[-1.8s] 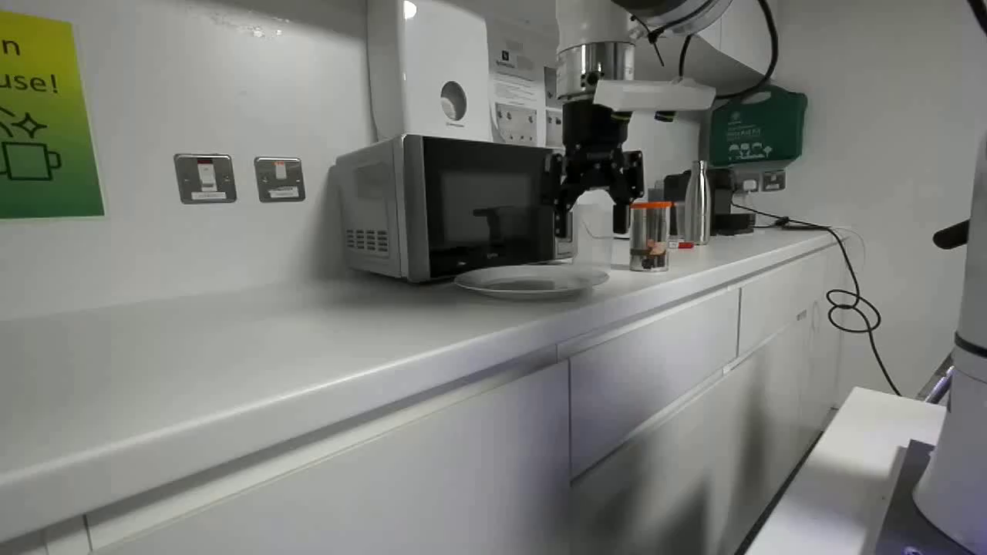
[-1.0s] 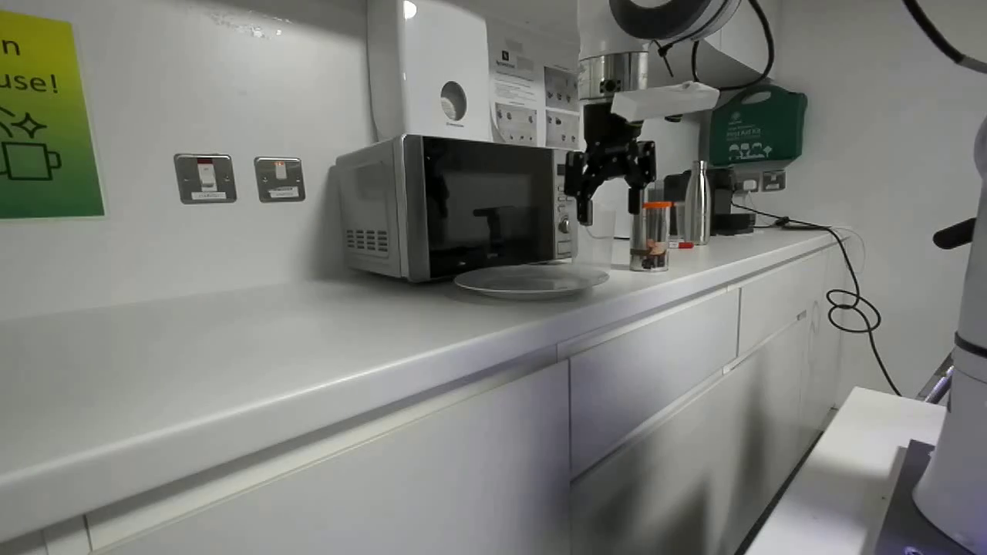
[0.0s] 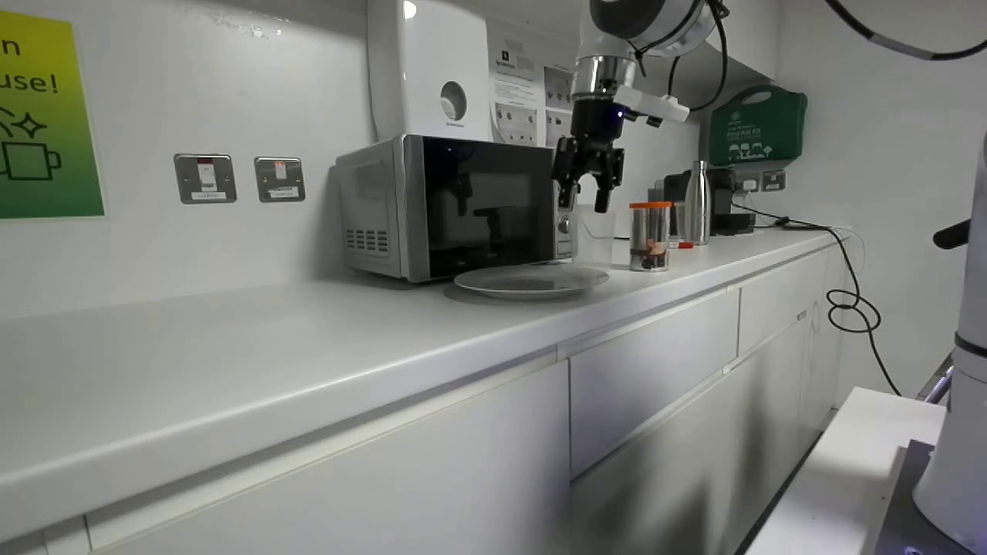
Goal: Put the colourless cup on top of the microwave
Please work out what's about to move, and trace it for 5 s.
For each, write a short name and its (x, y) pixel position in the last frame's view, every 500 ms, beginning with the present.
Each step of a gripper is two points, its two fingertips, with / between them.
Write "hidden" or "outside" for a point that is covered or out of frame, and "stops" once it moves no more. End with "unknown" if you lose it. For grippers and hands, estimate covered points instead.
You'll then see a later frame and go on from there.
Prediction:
clear plastic cup: (594, 236) (594, 236) (594, 236) (594, 236) (594, 236) (594, 236) (594, 236) (594, 236) (602, 238) (601, 235) (595, 214)
gripper: (599, 213)/(566, 212) (603, 204)/(576, 206) (600, 195)/(579, 198) (598, 203)/(583, 206) (596, 203)/(583, 207) (595, 200)/(582, 204) (599, 201)/(586, 205) (600, 216)/(586, 219) (597, 225)/(589, 226) (592, 221)/(590, 221) (581, 195)/(579, 195)

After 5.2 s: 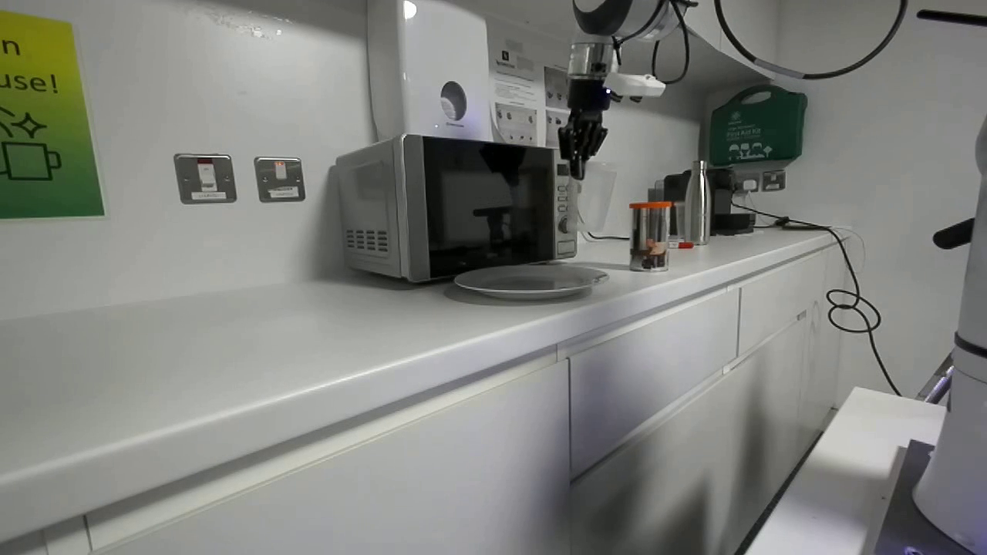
clear plastic cup: (592, 200) (596, 165) (591, 139) (568, 128) (559, 121) (556, 109) (548, 99) (539, 102) (532, 106) (523, 108) (514, 111)
gripper: (578, 180)/(576, 180) (579, 148)/(576, 148) (569, 124)/(566, 124) (544, 114)/(541, 114) (538, 109)/(535, 110) (537, 97)/(534, 97) (529, 81)/(526, 81) (517, 93)/(514, 93) (517, 93)/(514, 93) (502, 91)/(499, 91) (498, 93)/(495, 93)

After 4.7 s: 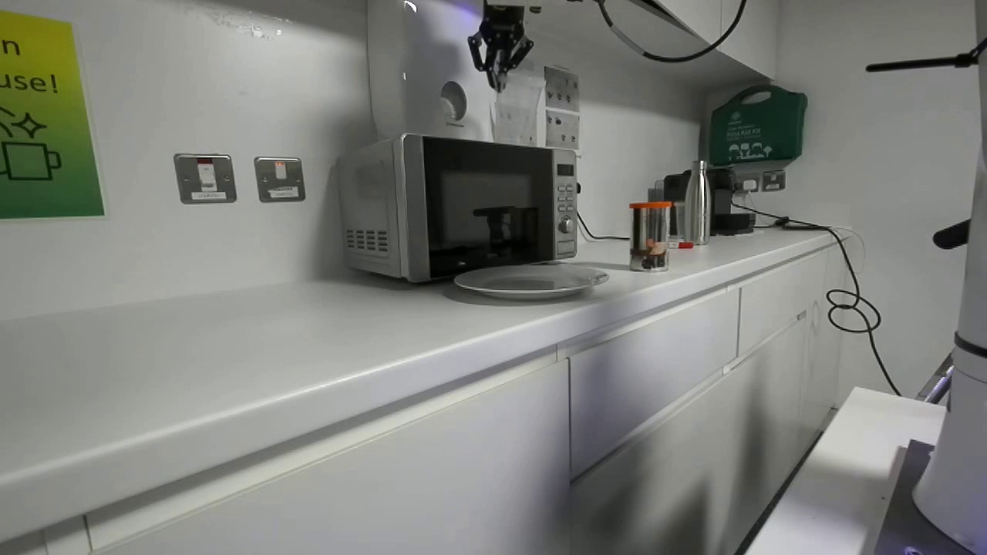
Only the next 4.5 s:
gripper: (499, 92)/(496, 92) (502, 95)/(491, 94) (515, 94)/(482, 94) (520, 92)/(480, 92) (515, 90)/(475, 90) (500, 88)/(460, 86) (485, 77)/(446, 73) (493, 69)/(454, 65) (516, 55)/(476, 51) (563, 52)/(520, 50)

